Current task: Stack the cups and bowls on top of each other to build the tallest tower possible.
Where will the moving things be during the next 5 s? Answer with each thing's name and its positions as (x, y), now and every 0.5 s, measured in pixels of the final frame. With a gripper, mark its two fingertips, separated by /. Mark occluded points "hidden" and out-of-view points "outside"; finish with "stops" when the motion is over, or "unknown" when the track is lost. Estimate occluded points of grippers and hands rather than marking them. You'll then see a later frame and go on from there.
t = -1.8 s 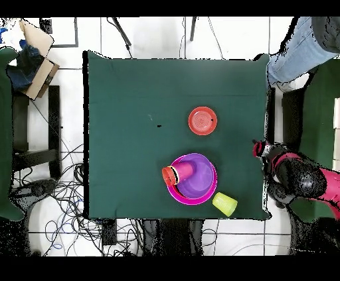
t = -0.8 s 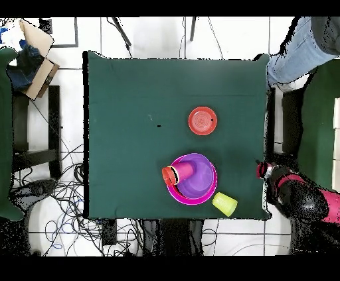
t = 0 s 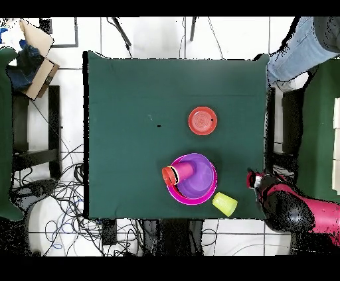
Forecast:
magenta bowl: (192, 180) (192, 180) (192, 180) (192, 180) (192, 180) (192, 180) (192, 180) (192, 180) (192, 180) (188, 176) (178, 165)
red bowl: (193, 179) (193, 179) (193, 179) (193, 179) (193, 179) (193, 179) (192, 179) (192, 179) (191, 178) (188, 174) (178, 164)
purple bowl: (194, 176) (194, 176) (194, 176) (194, 176) (194, 176) (194, 176) (192, 176) (190, 177) (189, 177) (183, 173) (171, 162)
nested pink, yellow and orange cups: (178, 173) (178, 173) (178, 173) (178, 173) (178, 173) (178, 173) (177, 175) (176, 177) (175, 177) (171, 175) (160, 166)
gripper: (251, 169)/(262, 170) (243, 173)/(254, 174) (242, 179)/(253, 180) (239, 186)/(250, 187) (228, 185)/(238, 186) (220, 184)/(231, 184) (209, 187)/(219, 187) (205, 188)/(215, 188) (204, 188)/(214, 188) (200, 185)/(209, 185) (186, 175)/(195, 173)

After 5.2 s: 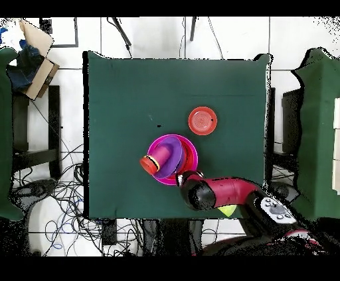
magenta bowl: (173, 160) (168, 156) (177, 156) (184, 157) stops
red bowl: (173, 159) (168, 156) (176, 156) (183, 156) stops
purple bowl: (166, 157) (163, 152) (173, 153) (182, 155) stops
nested pink, yellow and orange cups: (155, 160) (152, 152) (161, 154) (170, 154) stops
gripper: (180, 171)/(190, 170) (176, 167)/(185, 166) (199, 161)/(209, 162) (231, 163)/(241, 166) (237, 159)/(247, 161) (242, 168)/(251, 171) (264, 180)/(273, 183) (275, 178)/(285, 181) (267, 176)/(278, 178) (261, 179)/(271, 180) (253, 186)/(263, 186)

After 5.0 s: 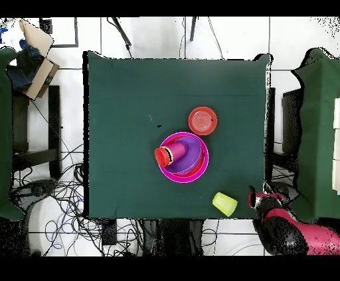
gripper: (253, 186)/(263, 186) (240, 190)/(250, 190) (233, 196)/(244, 196) (226, 199)/(236, 200) (220, 202)/(230, 202) (221, 202)/(231, 203) (222, 203)/(232, 203) (230, 203)/(240, 204) (238, 204)/(249, 206) (239, 208)/(249, 210) (233, 217)/(243, 219)

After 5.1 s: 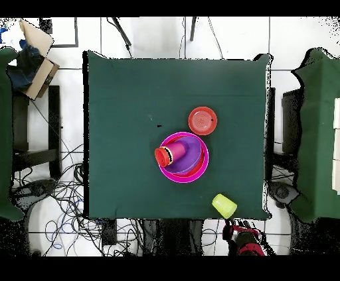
lime green cup: (225, 206) (225, 206) (225, 206) (225, 206) (225, 205) (226, 203) (227, 201) (228, 195) (231, 189) (235, 183) (237, 177)
gripper: (232, 219)/(241, 221) (220, 222)/(229, 224) (211, 221)/(220, 222) (211, 217)/(220, 218) (212, 215)/(221, 216) (214, 212)/(222, 213) (214, 210)/(222, 211) (215, 203)/(223, 203) (218, 198)/(227, 198) (227, 191)/(235, 192) (230, 187)/(239, 188)

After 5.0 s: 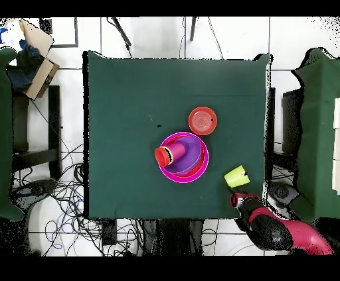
lime green cup: (237, 177) (235, 172) (233, 168) (233, 168) (233, 172) (232, 185) (230, 196) (229, 199) (230, 191) (233, 180) (232, 182)
gripper: (230, 186)/(239, 187) (227, 180)/(235, 180) (223, 178)/(232, 177) (225, 177)/(233, 176) (239, 178)/(248, 178) (248, 175)/(257, 175) (246, 175)/(255, 175) (246, 175)/(255, 176) (244, 182)/(254, 182) (242, 190)/(251, 190) (238, 190)/(247, 190)

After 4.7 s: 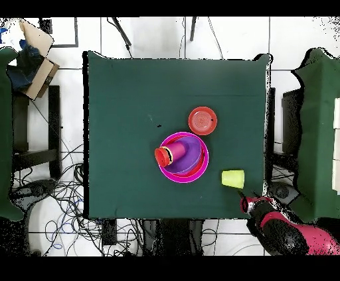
lime green cup: (233, 179) (232, 184) (231, 188) (227, 188) (223, 188) (221, 188) (222, 189) (225, 187) (225, 176) (222, 160) (213, 150)
gripper: (241, 190)/(250, 190) (237, 190)/(246, 190) (231, 189)/(240, 189) (226, 189)/(235, 188) (221, 188)/(229, 188) (215, 188)/(223, 187) (214, 189)/(215, 189) (215, 189)/(215, 189) (217, 177)/(217, 177) (212, 160)/(212, 160) (204, 152)/(204, 152)

